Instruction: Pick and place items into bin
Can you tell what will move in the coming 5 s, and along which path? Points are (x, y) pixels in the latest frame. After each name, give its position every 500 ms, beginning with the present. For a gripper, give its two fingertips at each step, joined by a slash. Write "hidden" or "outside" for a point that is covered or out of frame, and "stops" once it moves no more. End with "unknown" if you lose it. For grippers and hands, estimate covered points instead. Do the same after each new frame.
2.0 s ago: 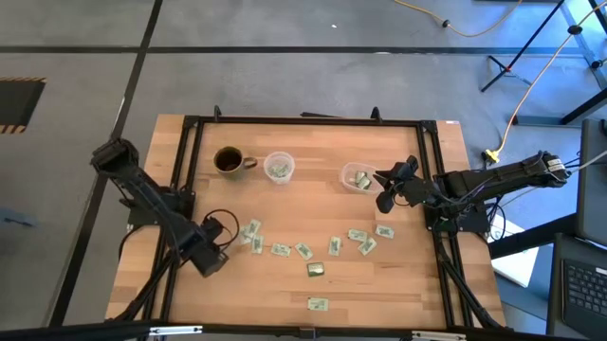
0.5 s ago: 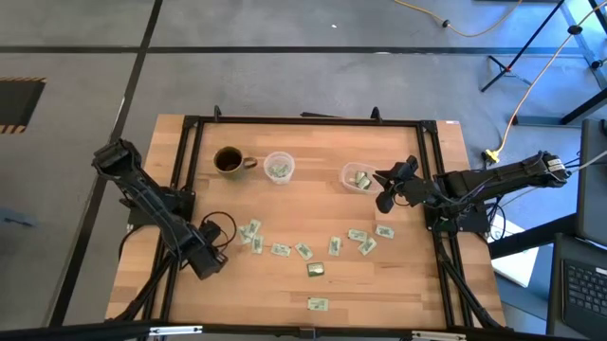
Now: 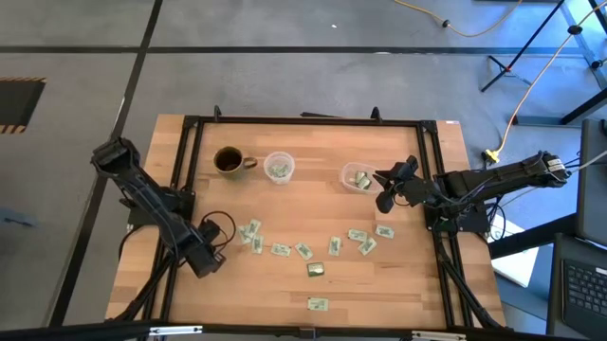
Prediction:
small green packet: hidden hidden (256, 205) (271, 180) (276, 169) stops
robot's left gripper: (208, 250)/(210, 252) (225, 241)/(226, 242) (258, 204)/(259, 206) (270, 173)/(271, 177) (272, 163)/(274, 167) (268, 187)/(268, 192) (264, 220)/(263, 224) (257, 221)/(255, 229) (255, 226)/(254, 230) (254, 228)/(254, 229) (259, 223)/(259, 223)

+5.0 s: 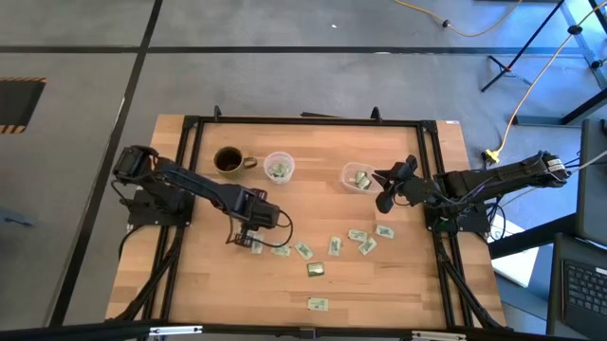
robot's left gripper: (259, 223)/(259, 223) (277, 186)/(277, 186) (279, 164)/(279, 164) (279, 167)/(280, 168) (274, 160)/(275, 163) (253, 213)/(252, 218) (248, 231)/(248, 235) (246, 232)/(245, 236) (242, 232)/(242, 235) (241, 234)/(241, 234) (264, 215)/(264, 215)

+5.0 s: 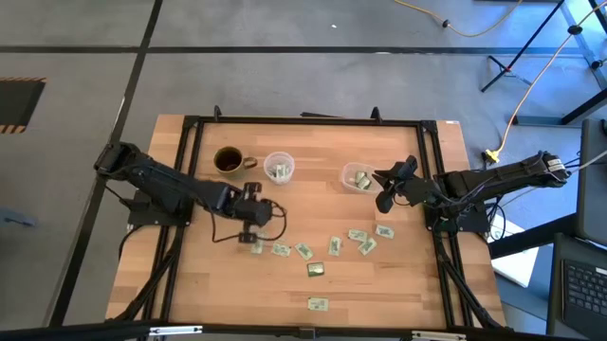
robot's left gripper: (264, 215)/(264, 215) (277, 166)/(277, 166) (279, 166)/(279, 166) (278, 165)/(278, 166) (277, 169)/(277, 173) (266, 232)/(265, 236) (259, 244)/(258, 247) (255, 244)/(255, 245) (254, 238)/(254, 238) (267, 184)/(267, 184) (278, 166)/(278, 166)

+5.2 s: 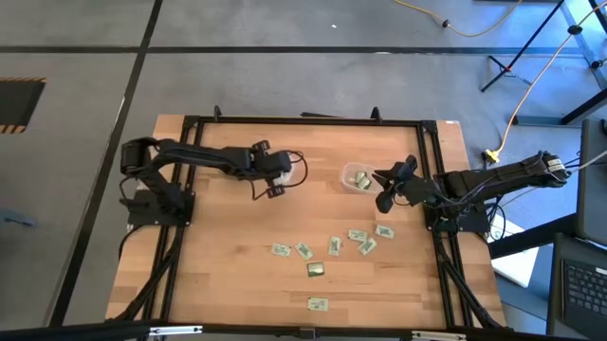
robot's left gripper: (278, 168)/(278, 168) (279, 165)/(280, 168) (286, 186)/(285, 190) (282, 236)/(280, 240) (281, 245)/(280, 249) (278, 245)/(276, 249) (275, 247)/(275, 247) (275, 228)/(275, 228) (277, 172)/(277, 172) (276, 169)/(276, 169) (283, 162)/(283, 165)

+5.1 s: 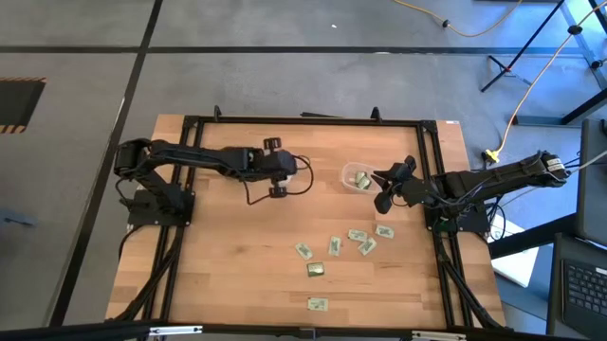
robot's left gripper: (288, 164)/(288, 167) (300, 214)/(298, 219) (304, 242)/(301, 246) (305, 248)/(303, 251) (303, 248)/(303, 249) (303, 247)/(302, 249) (301, 246)/(299, 249) (298, 246)/(298, 246) (292, 195)/(292, 195) (279, 166)/(279, 166) (277, 161)/(278, 164)

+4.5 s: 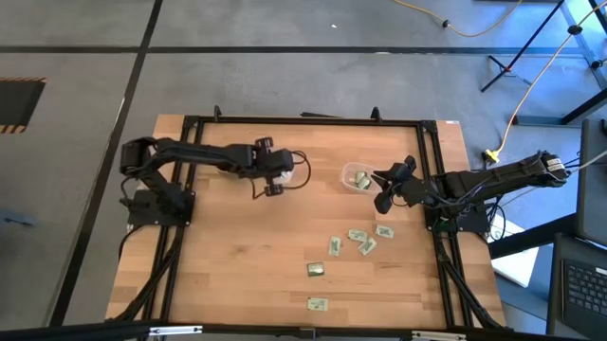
small green packet: (384, 231) (384, 231) (384, 231) (384, 231) (384, 231) (384, 231) (384, 231) (384, 231) (342, 227) (308, 234) (306, 238)
robot's left gripper: (279, 166)/(279, 166) (277, 161)/(278, 164) (286, 161)/(286, 166) (284, 184)/(284, 190) (279, 187)/(278, 192) (278, 188)/(278, 194) (278, 188)/(278, 194) (278, 188)/(278, 194) (278, 188)/(278, 194) (283, 212)/(281, 217) (299, 218)/(294, 225)
robot's right gripper: (371, 176)/(373, 173) (371, 176)/(373, 173) (370, 176)/(372, 173) (365, 203)/(366, 199) (372, 214)/(374, 211) (381, 231)/(383, 228) (377, 232)/(380, 229) (379, 231)/(379, 231) (352, 223)/(352, 223) (306, 235)/(306, 235) (305, 238)/(305, 238)

